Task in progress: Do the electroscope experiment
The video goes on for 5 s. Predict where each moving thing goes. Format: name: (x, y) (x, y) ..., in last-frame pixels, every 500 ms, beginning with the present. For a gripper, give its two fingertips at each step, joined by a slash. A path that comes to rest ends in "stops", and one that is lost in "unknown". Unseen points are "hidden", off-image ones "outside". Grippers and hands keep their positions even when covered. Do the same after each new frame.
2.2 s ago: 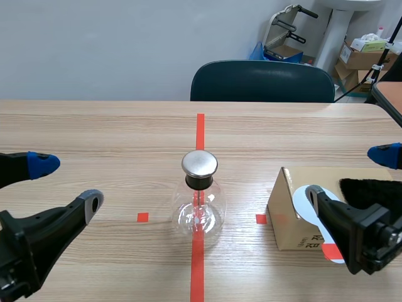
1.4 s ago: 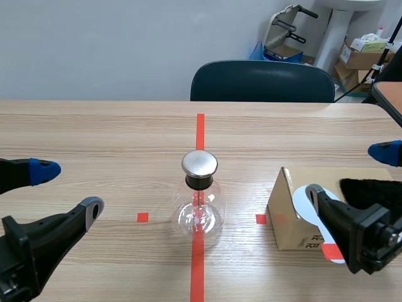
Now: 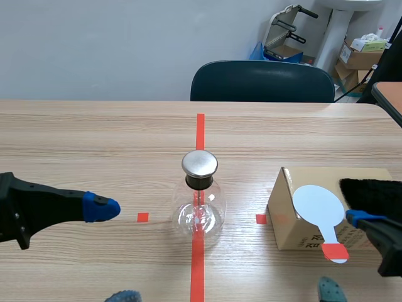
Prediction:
robot's right gripper: (322, 288)/(348, 226) (328, 271)/(346, 217) (317, 268)/(335, 217) (326, 253)/(332, 236) (329, 245)/(330, 244) stops

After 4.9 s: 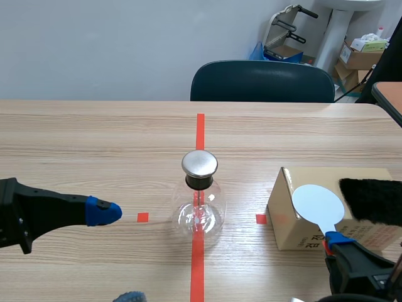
white round paddle with red-taped handle: (320, 214) (320, 214) (320, 214) (333, 199) (345, 184) (321, 146) (283, 135) (275, 148) (272, 154) stops
robot's left gripper: (119, 218)/(139, 287) (119, 218)/(139, 287) (118, 216)/(138, 283) (117, 196)/(132, 231) (136, 215)/(137, 218) (150, 213)/(150, 213) (163, 213)/(163, 213) (163, 216)/(163, 216) stops
robot's right gripper: (330, 245)/(330, 244) (330, 245)/(330, 244) (330, 245)/(330, 244) (329, 245)/(330, 244) (356, 215)/(356, 214) (327, 170)/(327, 169) (287, 163)/(287, 162) (276, 179)/(276, 178) stops

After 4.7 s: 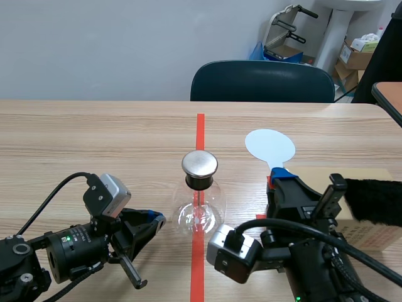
white round paddle with red-taped handle: (271, 154) (271, 154) (271, 154) (271, 154) (271, 154) (271, 154) (271, 154) (253, 155) (220, 161) (206, 164) (233, 158)
robot's right gripper: (274, 180)/(275, 179) (274, 180)/(275, 179) (274, 180)/(275, 179) (274, 180)/(275, 179) (274, 180)/(275, 179) (274, 180)/(275, 179) (274, 180)/(275, 179) (266, 181)/(266, 180) (226, 190)/(227, 189) (209, 198)/(209, 197) (244, 184)/(244, 183)

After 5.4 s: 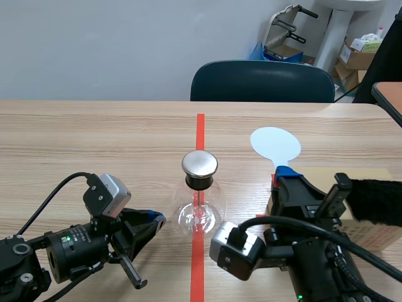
white round paddle with red-taped handle: (277, 152) (261, 153) (241, 156) (201, 165) (215, 162) (248, 157) (289, 153) (293, 153) (293, 153) (290, 153) (289, 151)
robot's right gripper: (279, 178)/(279, 178) (292, 178)/(292, 177) (244, 184)/(244, 183) (214, 196)/(214, 195) (213, 196)/(213, 195) (254, 182)/(254, 181) (293, 178)/(293, 177) stops

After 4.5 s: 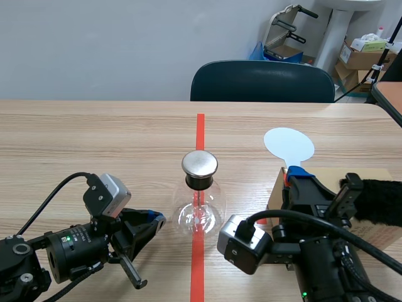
white round paddle with red-taped handle: (290, 153) (289, 151) (298, 147) (350, 151) (390, 168) (395, 182) (390, 193) (388, 212) (375, 222) (365, 220) (361, 222)
robot's left gripper: (163, 218)/(163, 218) (163, 218)/(163, 218) (162, 220)/(163, 220) (153, 225)/(154, 226) (115, 234)/(120, 254) (112, 270)/(118, 301) (126, 256)/(138, 297) (138, 268)/outside (143, 272)/outside stops
robot's right gripper: (290, 178)/(291, 177) (290, 178)/(291, 177) (294, 169)/(294, 169) (348, 205)/(349, 204) outside outside outside outside (390, 260)/(390, 259) (383, 258)/(384, 257) (380, 260)/(380, 259)

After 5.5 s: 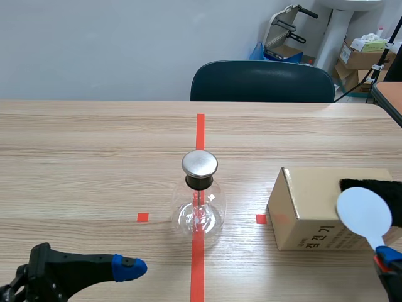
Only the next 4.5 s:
white round paddle with red-taped handle: (367, 221) (390, 215) (369, 222) (368, 223) (387, 221) (399, 217) (400, 215) (390, 221) (383, 225) (397, 220)
robot's right gripper: (386, 259)/(387, 258) outside outside outside (381, 268)/(382, 267) (375, 270)/(376, 270) (388, 267)/(389, 266) outside outside outside

